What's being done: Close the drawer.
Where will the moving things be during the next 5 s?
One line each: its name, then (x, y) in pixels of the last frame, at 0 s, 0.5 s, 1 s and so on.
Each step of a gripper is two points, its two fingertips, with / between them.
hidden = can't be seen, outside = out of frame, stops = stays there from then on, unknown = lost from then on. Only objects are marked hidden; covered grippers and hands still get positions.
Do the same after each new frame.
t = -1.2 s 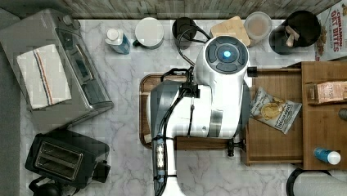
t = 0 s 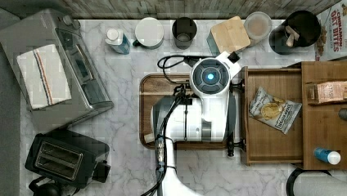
wooden drawer: (273, 115) (273, 115) (273, 115) (279, 115) (289, 115) (303, 115) (317, 115) stops
bag of potato chips: (275, 110) (275, 110) (275, 110) (281, 110) (285, 110) hidden hidden hidden hidden hidden hidden
robot gripper: (205, 94)/(201, 96) (208, 97)/(205, 100) (211, 100)/(209, 103) (233, 101)/(231, 105) (254, 102)/(252, 105) (273, 101)/(272, 105) (293, 101)/(291, 104) stops

